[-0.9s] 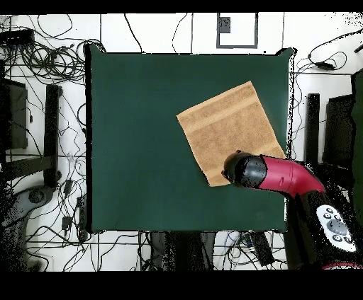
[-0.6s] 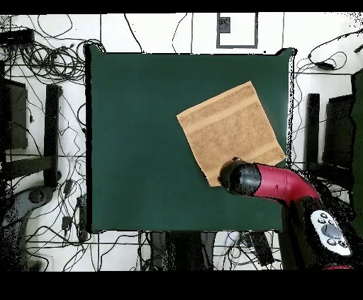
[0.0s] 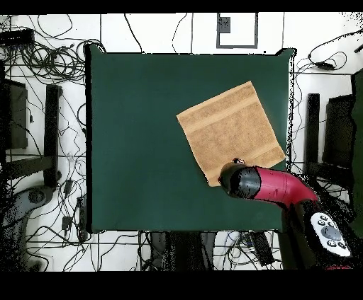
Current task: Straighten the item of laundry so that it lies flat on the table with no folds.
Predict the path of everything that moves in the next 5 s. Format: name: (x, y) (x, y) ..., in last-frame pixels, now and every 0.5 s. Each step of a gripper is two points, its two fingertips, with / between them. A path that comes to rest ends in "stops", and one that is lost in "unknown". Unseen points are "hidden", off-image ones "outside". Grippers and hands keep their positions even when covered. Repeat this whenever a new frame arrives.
gripper: (227, 175)/(234, 166) (224, 175)/(231, 167) (220, 177)/(227, 170) stops

